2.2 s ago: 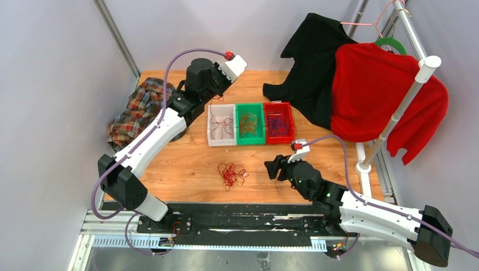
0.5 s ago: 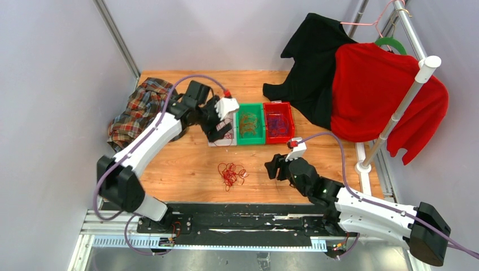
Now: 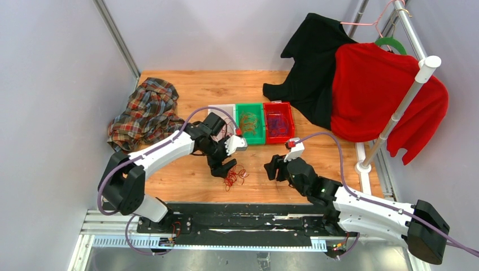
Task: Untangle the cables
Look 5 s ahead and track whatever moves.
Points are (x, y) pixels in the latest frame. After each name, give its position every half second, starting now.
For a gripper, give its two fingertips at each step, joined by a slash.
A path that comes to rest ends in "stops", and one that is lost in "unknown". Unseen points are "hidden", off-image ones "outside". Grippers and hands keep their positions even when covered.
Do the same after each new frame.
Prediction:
long red cable: (235, 174) (234, 173) (231, 165) (228, 163) (228, 165) (237, 167) (230, 130) (224, 113) (221, 117) (221, 121) (221, 124)
robot's left gripper: (223, 162)/(227, 177) (225, 170)/(225, 170) (228, 151)/(228, 151) (228, 151)/(228, 151) (231, 152)/(231, 152) (233, 140)/(233, 140) (229, 114)/(229, 114) (220, 85)/(220, 85) (212, 83)/(212, 83) (217, 94)/(217, 94) (217, 105)/(217, 105)
robot's right gripper: (265, 164)/(277, 162) (265, 164)/(276, 161) (245, 157)/(258, 151) (231, 155)/(244, 146) (229, 148)/(243, 140) (241, 154)/(250, 151) (259, 163)/(263, 162) (267, 166)/(272, 165) (269, 166)/(275, 165) (273, 166)/(279, 165) (275, 165)/(281, 164)

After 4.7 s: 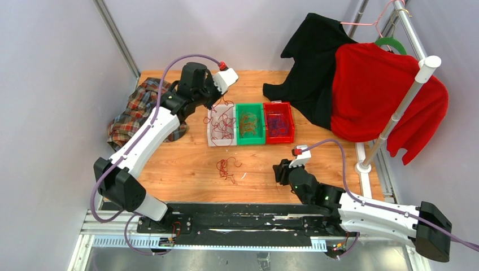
red cable: (228, 169) (228, 169) (228, 169) (228, 169) (228, 169) (228, 169) (230, 163) (227, 146) (221, 126) stops
robot's left gripper: (218, 94)/(218, 94) (218, 109)/(218, 109) (227, 117)/(227, 117) (213, 114)/(223, 128) (218, 130)/(225, 149) (224, 157)/(227, 165) (229, 162)/(229, 162) (229, 123)/(229, 123) (222, 107)/(222, 107) (214, 106)/(227, 121) (171, 99)/(191, 108)
robot's right gripper: (274, 165)/(280, 164) (275, 165)/(282, 164) (275, 166)/(282, 165) (275, 167)/(282, 165) (274, 164)/(282, 162) (274, 165)/(282, 163) (275, 163)/(282, 161) (278, 159)/(285, 158) (283, 156)/(290, 155) (284, 149)/(300, 148) (325, 132)/(343, 140)

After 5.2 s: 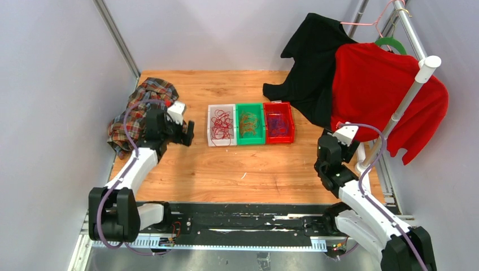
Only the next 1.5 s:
robot's left gripper: (175, 128)/(193, 134) (173, 138)/(192, 143) (166, 127)/(187, 129) (166, 128)/(186, 130)
robot's right gripper: (333, 136)/(350, 144) (331, 144)/(348, 149) (321, 138)/(339, 141) (321, 136)/(338, 138)

